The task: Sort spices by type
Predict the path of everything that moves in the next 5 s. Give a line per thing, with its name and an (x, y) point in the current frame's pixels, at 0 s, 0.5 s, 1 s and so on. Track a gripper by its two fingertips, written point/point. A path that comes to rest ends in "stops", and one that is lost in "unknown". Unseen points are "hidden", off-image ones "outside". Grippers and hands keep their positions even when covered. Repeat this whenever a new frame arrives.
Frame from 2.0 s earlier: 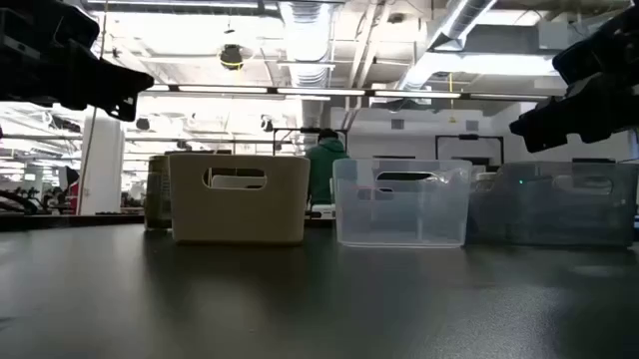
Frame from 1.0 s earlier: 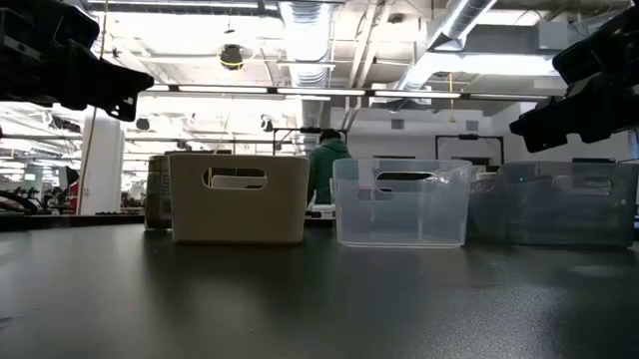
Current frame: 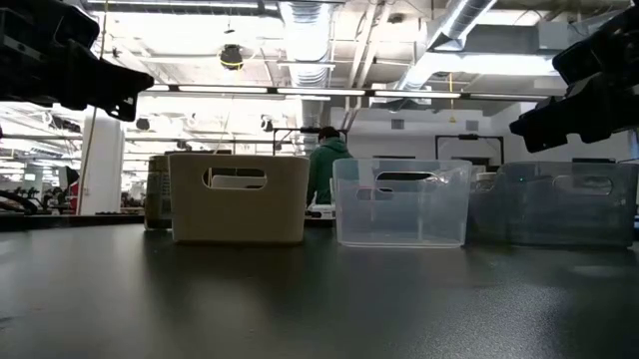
robot's right gripper: (527, 124)/(512, 132) (527, 124)/(512, 132) (527, 124)/(512, 132) (527, 124)/(512, 132) (513, 98)/(501, 107) (488, 86)/(487, 92) (473, 92)/(478, 96) (456, 98)/(469, 104) (427, 104)/(446, 109) (427, 143)/(450, 143) (425, 144)/(449, 145)

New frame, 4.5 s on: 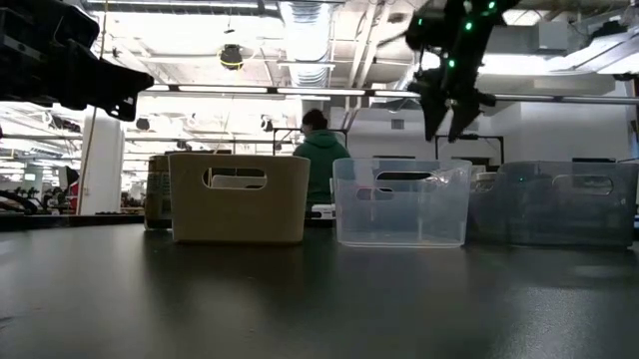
gold-lidded spice jar: (454, 197) (454, 197) (454, 197) (454, 197) (454, 197) (454, 197) (454, 197) (454, 197) (450, 192) (442, 170) (440, 138)
robot's right gripper: (427, 143)/(450, 143) (425, 144)/(449, 145) (422, 145)/(452, 146) (423, 157)/(453, 157) (427, 178)/(457, 175) (432, 180)/(464, 178) (434, 180)/(464, 179) (439, 181)/(469, 180) (431, 175)/(457, 176) (428, 150)/(449, 152) (431, 112)/(448, 118)

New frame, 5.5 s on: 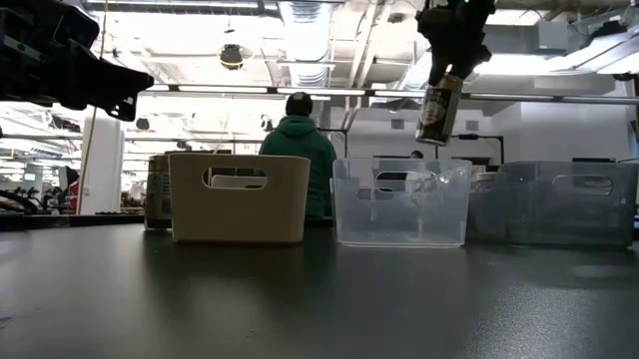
gold-lidded spice jar: (438, 110) (432, 107) (468, 110) (499, 99) (512, 116) (517, 147) (522, 179) (524, 191) stops
robot's right gripper: (430, 85)/(445, 94) (425, 78)/(436, 88) (465, 85)/(468, 94) (490, 58)/(490, 74) (518, 88)/(516, 101) (514, 124)/(511, 133) (516, 151)/(515, 157) (513, 160)/(511, 165) (517, 163)/(513, 168) (514, 168)/(510, 173) (515, 160)/(512, 166)

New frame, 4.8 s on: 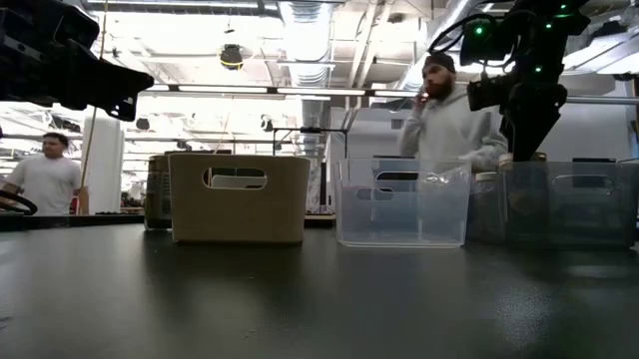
robot's left gripper: (147, 99)/(147, 99) (147, 99)/(147, 99) (147, 99)/(147, 99) (147, 99)/(147, 99) (147, 99)/(147, 99) (150, 100)/(150, 100) (168, 98)/(168, 98) (170, 102)/(166, 97) (172, 109)/(168, 100) (172, 115)/(172, 98) (162, 92)/(174, 83)
robot's right gripper: (516, 168)/(512, 173) (498, 141)/(497, 150) (480, 116)/(485, 130) (457, 78)/(466, 97) (432, 103)/(443, 124) (420, 125)/(434, 140) (410, 143)/(424, 153) (404, 137)/(417, 147) stops

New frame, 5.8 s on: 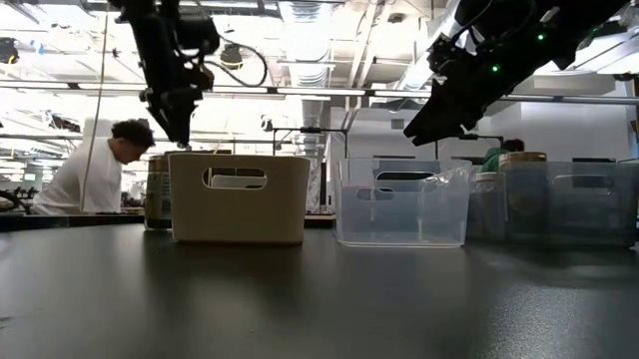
small white spice bottle: hidden hidden hidden hidden hidden hidden (198, 173) (204, 171) (210, 169) (251, 131) (291, 100)
robot's left gripper: (175, 142)/(184, 147) (175, 159)/(186, 161) (175, 160)/(188, 161) (175, 181)/(187, 181) (175, 181)/(185, 182) (182, 170)/(191, 170) (194, 155)/(202, 153) (201, 153)/(209, 150) (206, 151)/(216, 147) (251, 111)/(259, 107) (284, 81)/(293, 73)
robot's right gripper: (405, 133)/(414, 143) (405, 133)/(414, 143) (405, 133)/(414, 143) (405, 133)/(414, 143) (405, 133)/(414, 143) (405, 133)/(414, 143) (405, 133)/(414, 143) (405, 133)/(414, 143) (403, 132)/(413, 142) (392, 113)/(404, 115) (392, 105)/(402, 109)

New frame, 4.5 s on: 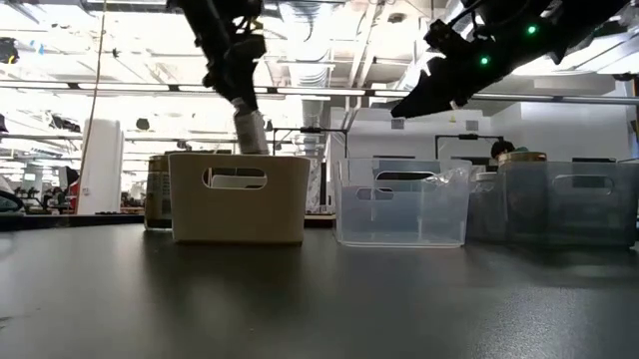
small white spice bottle: (251, 131) (291, 100) (299, 98) (307, 94) (309, 93) (311, 92) (313, 90) (316, 89) (318, 87) stops
robot's left gripper: (251, 111)/(259, 107) (284, 81)/(293, 73) (292, 82)/(306, 72) (293, 83)/(310, 70) (296, 83)/(314, 67) (296, 83)/(315, 67) (296, 83)/(315, 66) stops
robot's right gripper: (392, 113)/(404, 115) (392, 105)/(402, 109) (371, 99)/(383, 93) (311, 91)/(340, 77) (297, 87)/(330, 79) (304, 90)/(328, 84) (309, 94)/(326, 89) (304, 101)/(329, 91) (307, 101)/(332, 86) (313, 98)/(337, 82) (316, 104)/(340, 87)

